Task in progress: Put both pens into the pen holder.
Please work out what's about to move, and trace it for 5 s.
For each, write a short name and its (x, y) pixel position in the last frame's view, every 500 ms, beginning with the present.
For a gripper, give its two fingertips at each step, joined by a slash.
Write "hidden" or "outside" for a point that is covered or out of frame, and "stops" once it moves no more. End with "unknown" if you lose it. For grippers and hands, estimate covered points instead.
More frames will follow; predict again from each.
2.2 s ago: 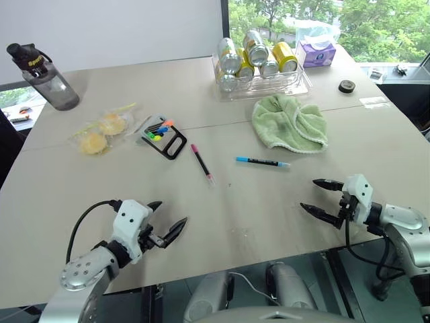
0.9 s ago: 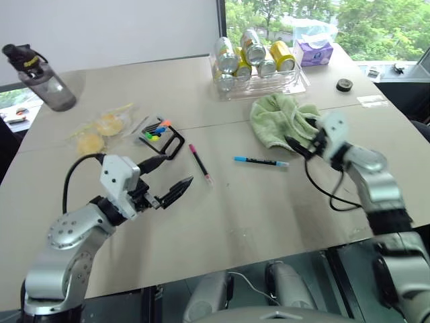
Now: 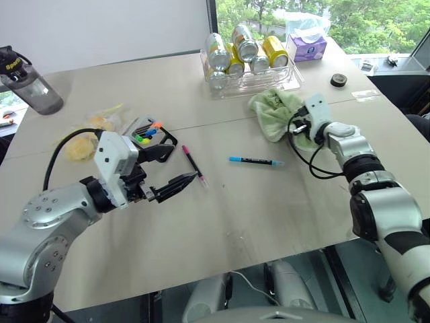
green towel: (285, 118) (347, 125) (352, 143) stops
black pen with blue cap: (259, 161) (259, 161) (259, 161) (259, 161) (259, 161) (252, 145) (237, 130) (221, 124) (205, 118) (183, 123) (171, 127)
left gripper: (175, 147)/(199, 172) (182, 144)/(203, 171) (184, 145)/(205, 171) (190, 149)/(208, 176) (173, 155)/(190, 184) (171, 138)/(191, 162) (185, 119)/(204, 135) (196, 109)/(208, 118) (207, 99)/(213, 102) (197, 104)/(201, 111) (189, 109)/(192, 118)
right gripper: (291, 114)/(288, 122) (354, 122)/(351, 125) (379, 122)/(362, 135) (317, 143)/(302, 162) (269, 155)/(262, 170) (253, 141)/(249, 148) (255, 134)/(249, 143) (264, 138)/(255, 152) (273, 141)/(261, 162) (300, 137)/(289, 161) (305, 131)/(296, 156)

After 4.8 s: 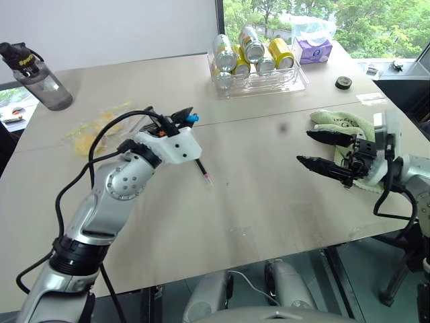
black pen with blue cap: (174, 126) (165, 128) (155, 130) hidden hidden (144, 132) stops
black pen with pink cap: (198, 166) (198, 166) (198, 166) (198, 166) (198, 166) (198, 166) (196, 166) (194, 168) (201, 147) (204, 134) (212, 134)
left gripper: (193, 107)/(196, 116) (182, 111)/(186, 120) (171, 115)/(175, 124) (161, 99)/(186, 127) (166, 106)/(195, 131) (159, 168)/(181, 188) (99, 194)/(129, 211) (104, 180)/(134, 197) (169, 142)/(184, 148) (205, 114)/(210, 112) (208, 112)/(213, 113)
right gripper: (306, 132)/(296, 157) (305, 129)/(295, 154) (306, 127)/(295, 153) (305, 127)/(295, 153) (292, 132)/(281, 157) (248, 141)/(233, 163) (200, 168)/(190, 182) (199, 168)/(196, 173) (212, 153)/(209, 158) (224, 143)/(220, 150) (254, 142)/(243, 158)

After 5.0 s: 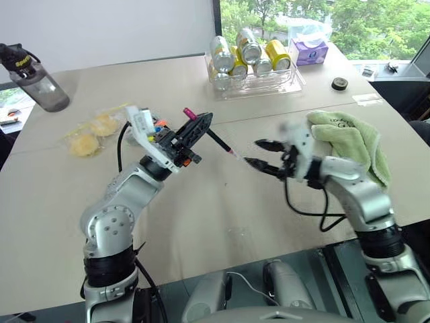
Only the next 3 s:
black pen with pink cap: (212, 134) (191, 107) (171, 121) (166, 127) (159, 131) (153, 128) (148, 126)
left gripper: (208, 112)/(213, 113) (200, 88)/(205, 94) (190, 102)/(193, 110) (184, 111)/(187, 120) (172, 113)/(178, 127) (178, 125)/(196, 143) (186, 156)/(212, 176)
right gripper: (254, 142)/(243, 158) (281, 123)/(272, 138) (285, 118)/(277, 135) (286, 118)/(277, 135) (283, 121)/(275, 139) (282, 139)/(274, 156) (284, 162)/(276, 178)

